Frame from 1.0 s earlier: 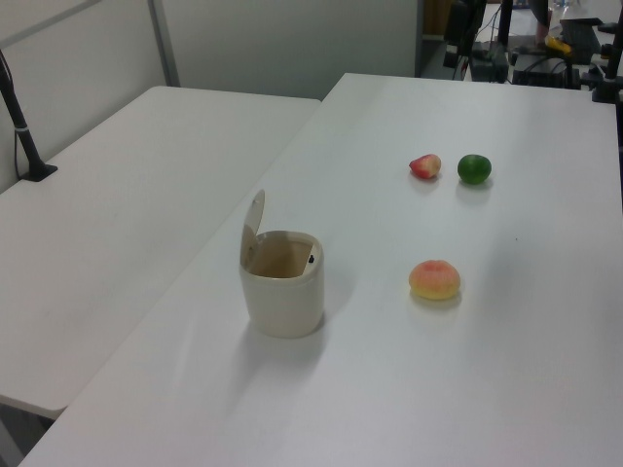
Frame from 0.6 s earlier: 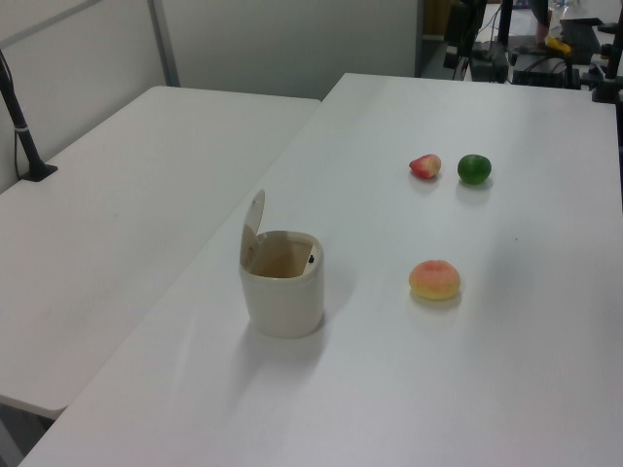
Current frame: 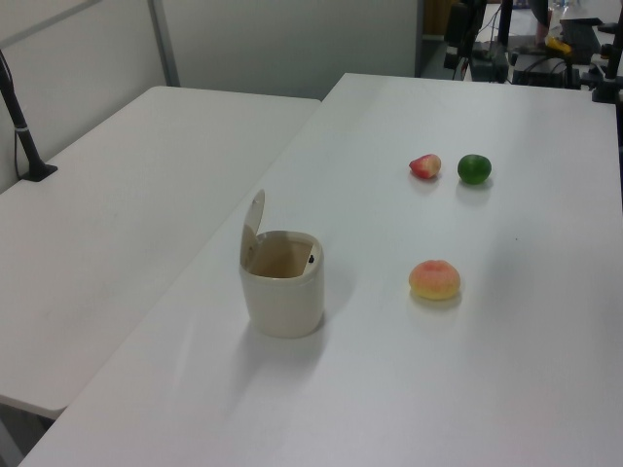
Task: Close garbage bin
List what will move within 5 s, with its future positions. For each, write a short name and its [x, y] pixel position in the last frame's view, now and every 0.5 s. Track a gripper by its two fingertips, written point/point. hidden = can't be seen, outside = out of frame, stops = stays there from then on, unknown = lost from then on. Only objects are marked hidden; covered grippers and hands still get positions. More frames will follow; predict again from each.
gripper: [465, 57]/[451, 69] [462, 64]/[452, 73] [456, 73]/[456, 74] [437, 89]/[436, 89] [384, 86]/[384, 86] [329, 89]/[329, 89] [286, 128]/[286, 128] [256, 157]/[255, 158] [250, 172]/[249, 173] [251, 186]/[250, 186] [256, 198]/[255, 199]

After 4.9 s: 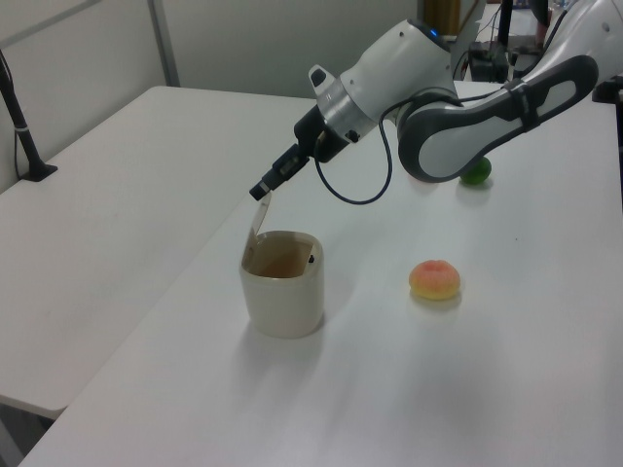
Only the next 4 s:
beige garbage bin lid: [256, 230] [270, 240] [278, 248] [282, 254] stops
gripper: [255, 195]/[254, 196] [270, 222]/[270, 223] [287, 237]/[286, 238] [302, 250]/[301, 251] [303, 251]/[302, 252] [314, 233]/[313, 234] [372, 167]/[365, 173] [442, 89]/[426, 101] [483, 43]/[463, 52]

